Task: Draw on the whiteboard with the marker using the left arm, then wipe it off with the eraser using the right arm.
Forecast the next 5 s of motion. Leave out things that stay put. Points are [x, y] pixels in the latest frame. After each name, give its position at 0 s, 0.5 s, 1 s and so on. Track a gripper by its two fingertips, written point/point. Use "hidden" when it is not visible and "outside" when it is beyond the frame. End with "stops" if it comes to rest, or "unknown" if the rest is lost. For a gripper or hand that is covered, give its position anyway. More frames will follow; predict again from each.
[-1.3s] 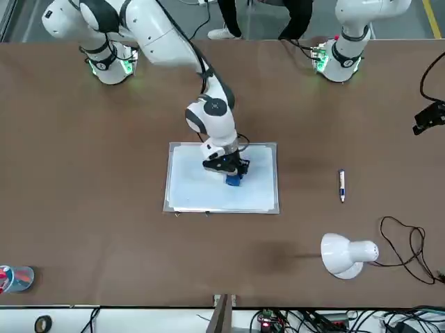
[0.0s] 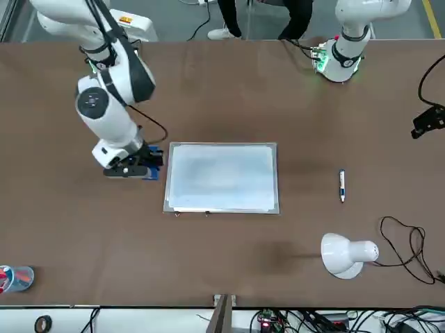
blue eraser: [152, 163] [118, 163] [89, 170] [66, 173] [71, 175] [76, 177] stops
left gripper: [143, 166]/[159, 166] [109, 166]/[125, 164] [81, 173]/[97, 170] [58, 175]/[74, 174] [63, 175]/[80, 176] [68, 176]/[84, 178] [70, 177]/[88, 179] [68, 177]/[90, 180] [65, 181]/[88, 187] [43, 185]/[73, 191] [22, 186]/[58, 190]

